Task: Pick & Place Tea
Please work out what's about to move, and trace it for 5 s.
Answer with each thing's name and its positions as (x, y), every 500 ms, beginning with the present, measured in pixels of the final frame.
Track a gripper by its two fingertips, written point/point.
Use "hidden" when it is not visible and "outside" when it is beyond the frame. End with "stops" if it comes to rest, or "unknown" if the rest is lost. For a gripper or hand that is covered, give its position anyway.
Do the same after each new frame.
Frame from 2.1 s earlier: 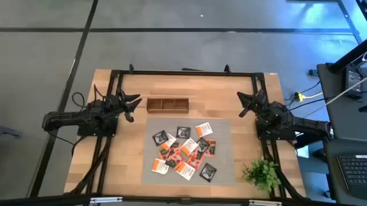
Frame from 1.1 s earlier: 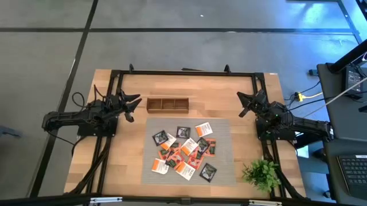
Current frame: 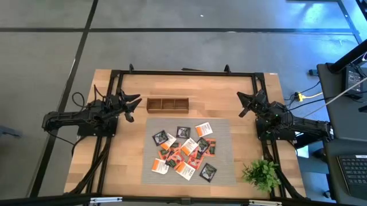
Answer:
robot's left gripper: (141, 96)/(142, 99) (141, 96)/(142, 99) (141, 96)/(142, 99) (141, 96)/(142, 99) (141, 96)/(142, 99) (141, 96)/(142, 99) (142, 98)/(142, 101) (152, 106)/(152, 109) (178, 125)/(177, 129) (183, 135)/(183, 135) (192, 132)/(192, 132)
robot's right gripper: (237, 93)/(238, 92) (237, 93)/(238, 92) (237, 93)/(238, 92) (237, 93)/(238, 92) (237, 93)/(237, 92) (234, 98)/(236, 95) (235, 98)/(237, 93) (232, 99)/(234, 94) (228, 100)/(230, 96) stops

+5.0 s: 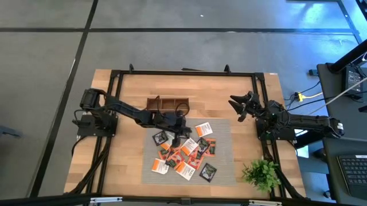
robot's left gripper: (192, 132)/(192, 132) (201, 133)/(201, 133) stops
robot's right gripper: (229, 100)/(230, 96) (228, 101)/(230, 96) (228, 101)/(230, 97) (228, 101)/(230, 97) (228, 101)/(230, 97) (227, 104)/(228, 100) (222, 112)/(225, 107) (219, 116)/(222, 113) (212, 125)/(217, 122) (208, 131)/(213, 127) (209, 130)/(211, 128)

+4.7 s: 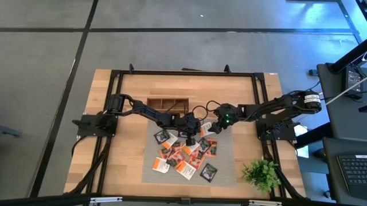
white and orange tea packet: (206, 129) (206, 129) (206, 129) (206, 129) (206, 126) (203, 117) (191, 100) (184, 98) stops
robot's left gripper: (199, 133)/(199, 133) (199, 133)/(199, 133) (199, 133)/(199, 133) (199, 132)/(199, 133) (199, 130)/(199, 131) (191, 127)/(191, 128) (175, 113)/(175, 113) stops
robot's right gripper: (208, 131)/(212, 128) (209, 130)/(211, 128) (209, 130)/(210, 128) (209, 128)/(210, 128) (209, 128)/(209, 128) (207, 115)/(207, 115) (194, 97)/(194, 97) (186, 98)/(186, 97) stops

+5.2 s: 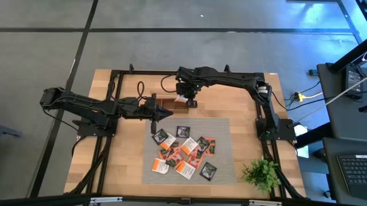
robot's left gripper: (173, 113)/(173, 113) (173, 113)/(173, 113) (173, 113)/(173, 113) (173, 113)/(173, 113) (173, 113)/(173, 113) (174, 118)/(174, 118) (182, 129)/(181, 130) (181, 130)/(181, 131) (178, 132)/(177, 133) stops
robot's right gripper: (185, 97)/(185, 97) (184, 97)/(184, 97) (185, 96)/(185, 96) (186, 98)/(186, 96) (189, 100)/(189, 97) (201, 110)/(201, 106) (203, 117)/(204, 115) (197, 120)/(198, 117) (191, 130)/(192, 127) (187, 132)/(191, 128) (188, 133)/(191, 130)

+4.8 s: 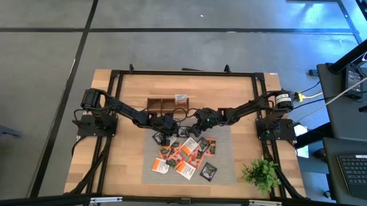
black tea packet: (183, 132) (183, 132) (183, 132) (183, 132) (180, 116) (176, 100) (173, 94) (170, 96) (169, 97) stops
robot's left gripper: (177, 133)/(177, 134) (177, 133)/(177, 133) (177, 133)/(177, 133) (177, 133)/(177, 134) (176, 134)/(176, 134) (165, 123)/(165, 123) (151, 117)/(151, 118) stops
robot's right gripper: (188, 132)/(191, 129) (188, 133)/(191, 130) (186, 134)/(188, 132) (187, 134)/(188, 133) (186, 130)/(186, 130) (183, 109)/(183, 109) (178, 90)/(178, 90) (173, 95)/(173, 95) (174, 98)/(174, 98) stops

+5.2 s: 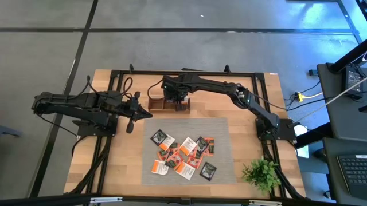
robot's right gripper: (176, 98)/(176, 97) (177, 96)/(177, 92) (171, 96)/(171, 92) (167, 97)/(166, 94) (169, 97)/(168, 94) (169, 98)/(169, 95) (170, 100)/(169, 94) (171, 102)/(170, 98) stops

